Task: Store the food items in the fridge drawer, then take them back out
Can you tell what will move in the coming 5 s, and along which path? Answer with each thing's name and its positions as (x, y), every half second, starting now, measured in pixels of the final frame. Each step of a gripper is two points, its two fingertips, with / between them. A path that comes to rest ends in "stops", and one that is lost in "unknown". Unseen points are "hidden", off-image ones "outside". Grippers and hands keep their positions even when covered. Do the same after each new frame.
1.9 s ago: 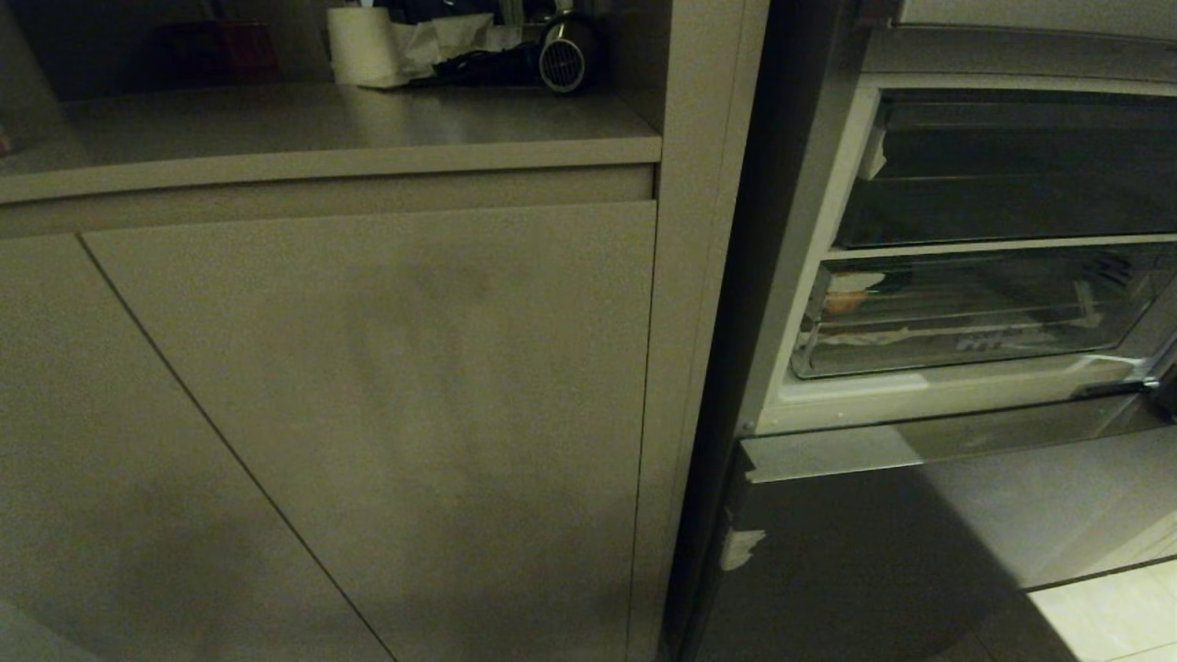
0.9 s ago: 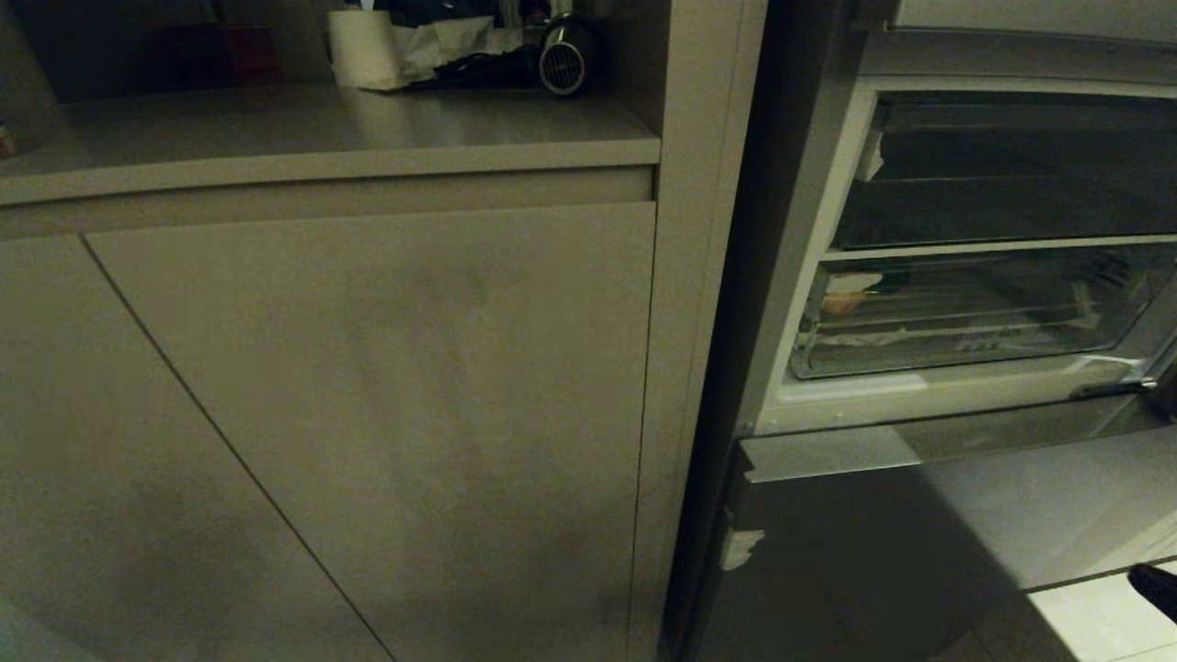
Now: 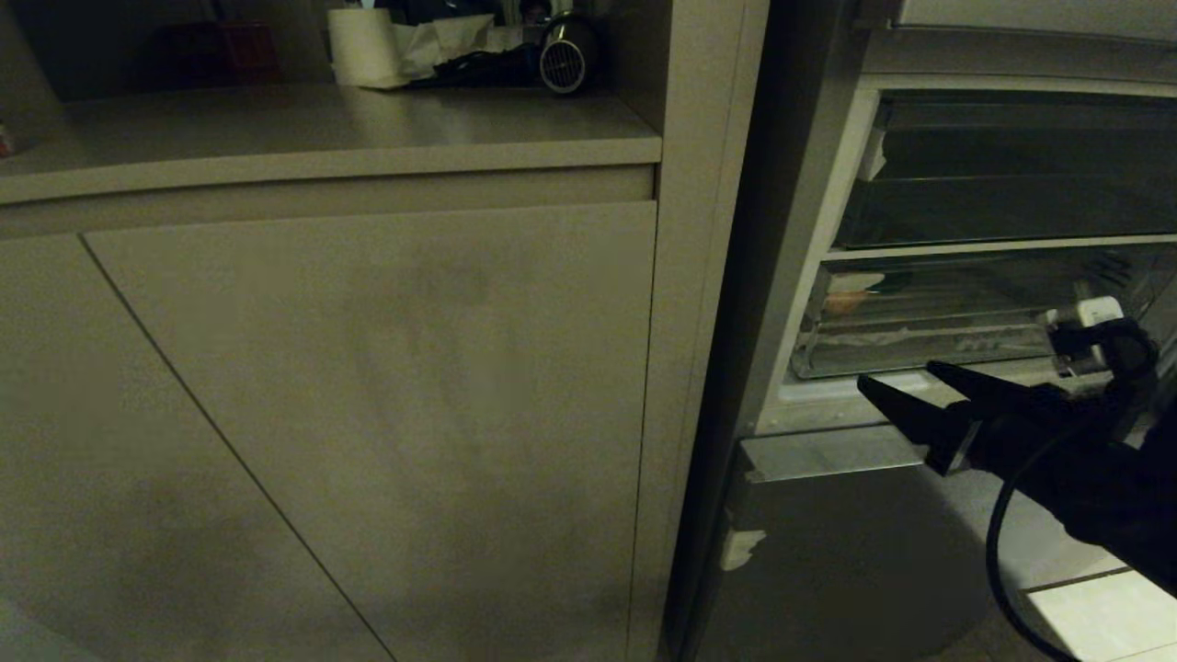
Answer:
black robot gripper: (857, 379)/(927, 364) (833, 348)/(913, 338) (821, 334)/(904, 325) (810, 321)/(894, 313) (811, 318)/(886, 311) (840, 318)/(854, 312) (847, 318)/(855, 314) (830, 323)/(873, 316) (819, 322)/(879, 316) (810, 320)/(882, 315) (802, 318)/(885, 314)

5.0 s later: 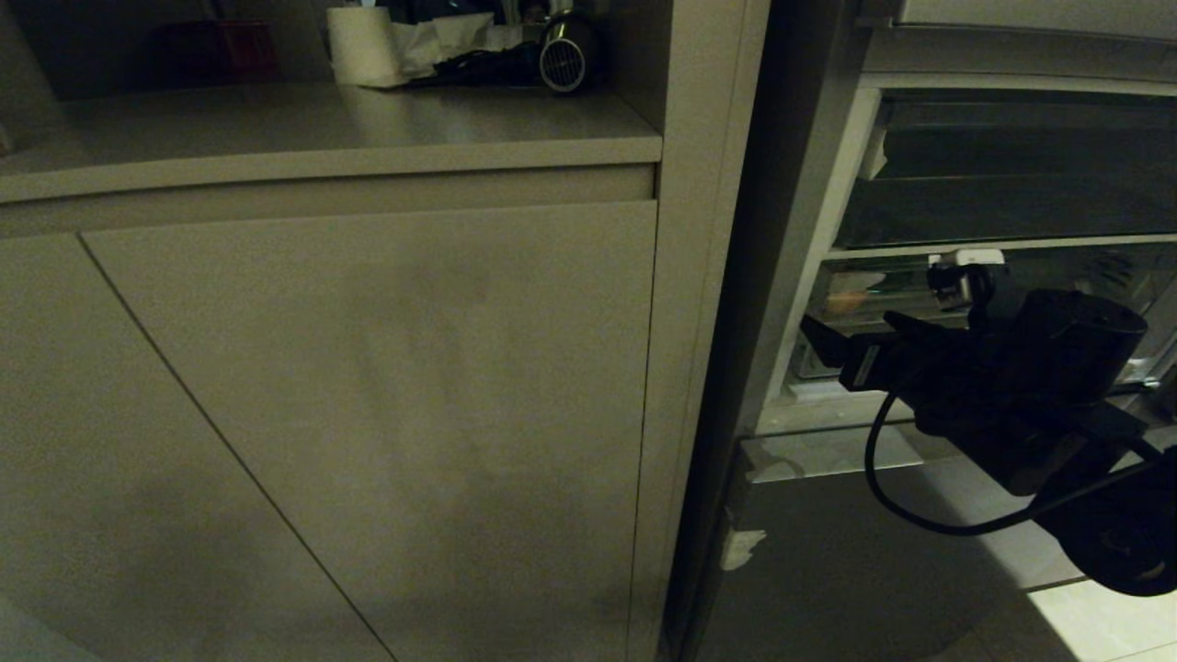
black robot gripper: (802, 318)/(885, 314) (806, 316)/(883, 312) (811, 313)/(882, 309) (819, 309)/(872, 305) (829, 312)/(836, 308) (834, 325)/(849, 320) (840, 340)/(890, 336) (819, 326)/(892, 321) (802, 316)/(888, 314) (803, 316)/(891, 316) (811, 308)/(905, 313)

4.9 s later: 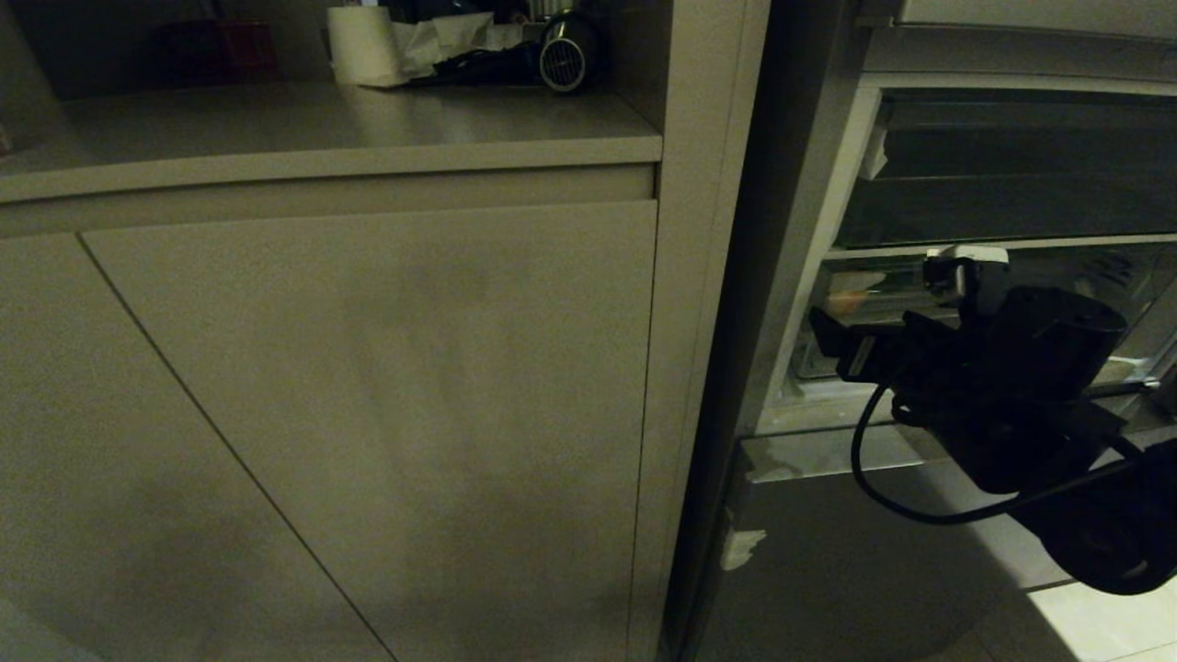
black robot gripper: (811, 309)/(905, 313) (811, 305)/(907, 313) (807, 307)/(899, 312) (804, 308)/(892, 311) (801, 311)/(887, 312) (801, 316)/(884, 313) (800, 316)/(883, 310) (802, 311)/(883, 305) (803, 311)/(880, 305) (809, 312)/(860, 307) (812, 314)/(833, 308)

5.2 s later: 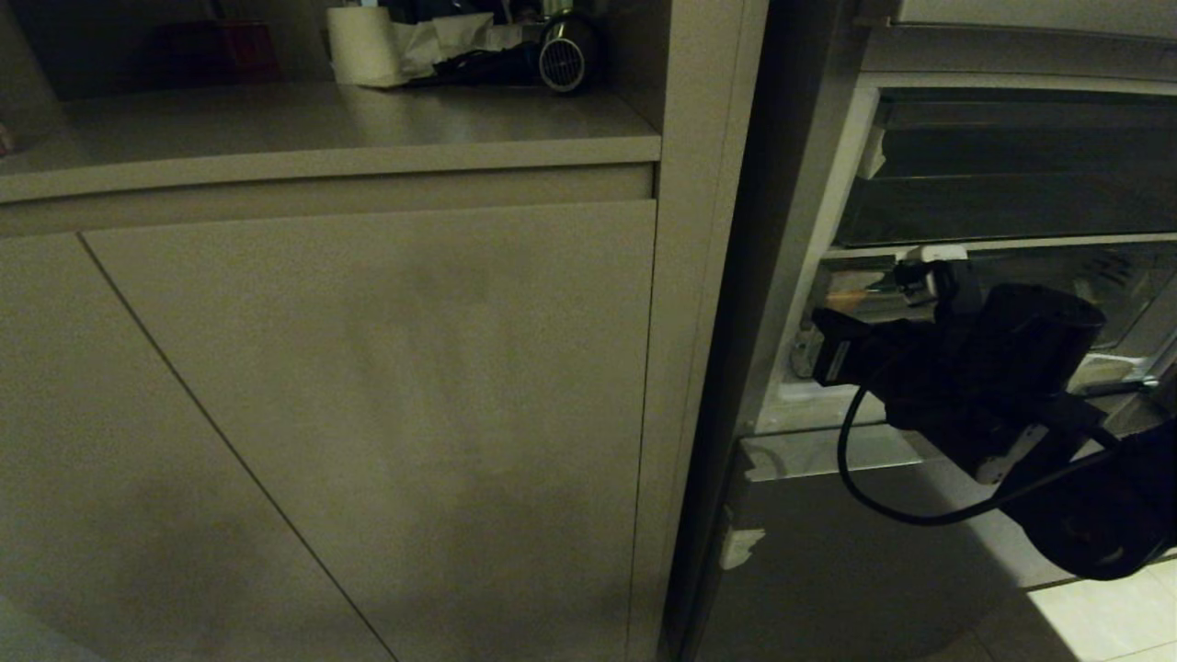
clear plastic fridge drawer: (977, 313) (992, 329) (1005, 345) (1008, 349) (1008, 349) (1008, 349) (1008, 349) (990, 388) (969, 431) (956, 453) (954, 456)
green bell pepper: (881, 272) (901, 283) (925, 297) (932, 302) (932, 302) (932, 302) (932, 302) (913, 341) (892, 384) (883, 405) (883, 408)
round tan potato: (844, 296) (865, 314) (886, 333) (892, 338) (892, 338) (892, 338) (892, 338) (874, 374) (857, 413) (848, 434) (846, 436)
black robot gripper: (813, 314)/(822, 309) (841, 343)/(849, 339) (876, 369)/(902, 363) (937, 413)/(986, 402) (1021, 478)/(1078, 463) (1137, 566)/(1175, 550) outside outside outside outside outside

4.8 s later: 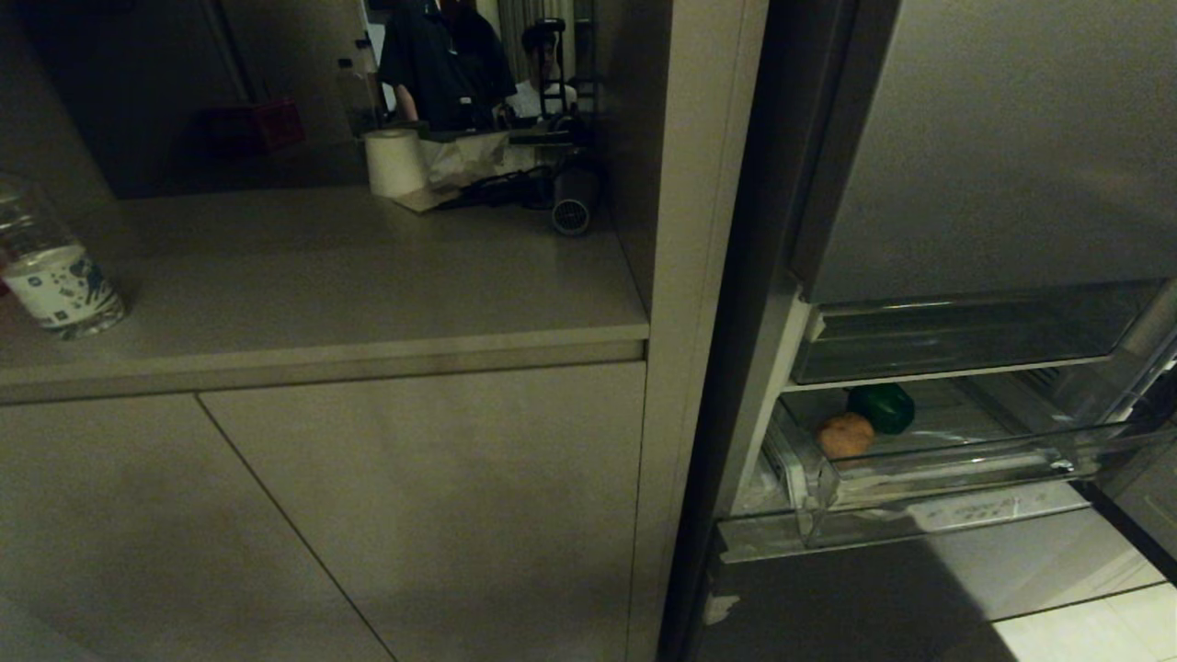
black robot gripper: outside outside outside outside (1031, 557)/(1038, 550) (953, 480)/(958, 474) (921, 461)/(926, 454) (909, 451)/(913, 445) (907, 453)/(910, 448) (907, 442)/(912, 436) (897, 437)/(902, 432)

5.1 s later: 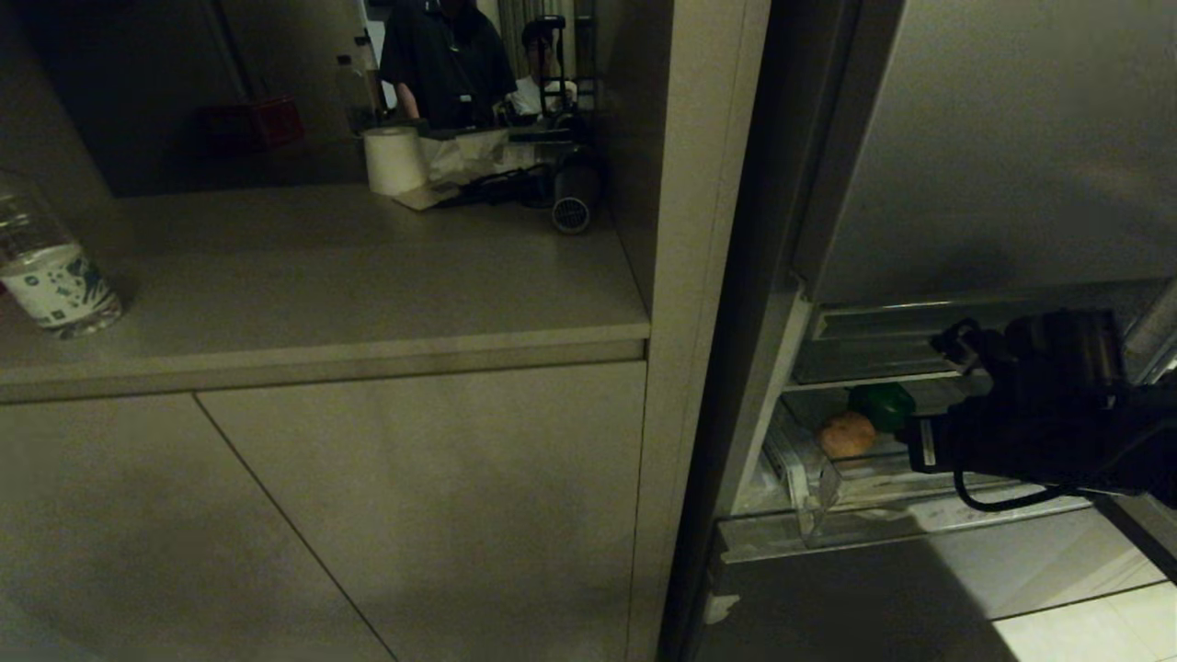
clear plastic fridge drawer: (954, 456) (957, 457) (973, 476) (992, 508) (1005, 530) stops
green bell pepper: (883, 408) (884, 409) (903, 427) (936, 462) (956, 486) stops
round tan potato: (846, 436) (849, 439) (868, 465) (897, 507) (917, 534) (923, 542) stops
black robot gripper: (894, 438)/(897, 432) (894, 444)/(898, 436) (927, 478)/(932, 473) (963, 529)/(968, 522) (994, 567)/(1000, 559) (1001, 560)/(1007, 553) (993, 529)/(999, 521) (994, 537)/(999, 530) (997, 561)/(1003, 553) (1017, 582)/(1022, 574) (1023, 587)/(1028, 579)

